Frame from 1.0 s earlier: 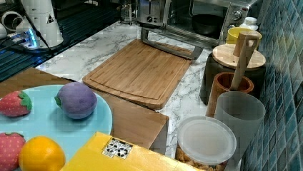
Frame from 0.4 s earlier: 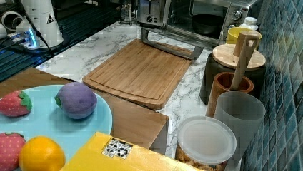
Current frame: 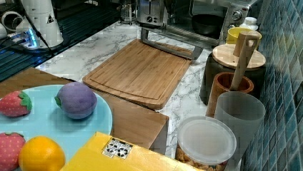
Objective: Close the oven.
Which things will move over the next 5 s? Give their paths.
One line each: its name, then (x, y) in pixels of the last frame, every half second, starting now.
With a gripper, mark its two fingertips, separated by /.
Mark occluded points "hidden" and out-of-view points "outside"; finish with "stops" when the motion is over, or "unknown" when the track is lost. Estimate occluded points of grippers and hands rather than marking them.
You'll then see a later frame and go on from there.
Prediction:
toaster oven door: (178, 39) (178, 39) (178, 39) (178, 39) (178, 39) (178, 39) (178, 39) (178, 39) (179, 36) (182, 31) (188, 25)
black robot gripper: (170, 15)/(167, 9) (163, 23)/(160, 20) (159, 33)/(156, 31) (160, 44)/(157, 41) (162, 45)/(159, 43) (165, 44)/(161, 42) (167, 43)/(164, 41) (168, 42)/(165, 40) (171, 34)/(168, 32) (174, 26)/(170, 24) outside

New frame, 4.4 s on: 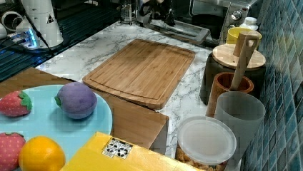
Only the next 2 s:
toaster oven door: (181, 32) (187, 26) (192, 20) (195, 17) (196, 17)

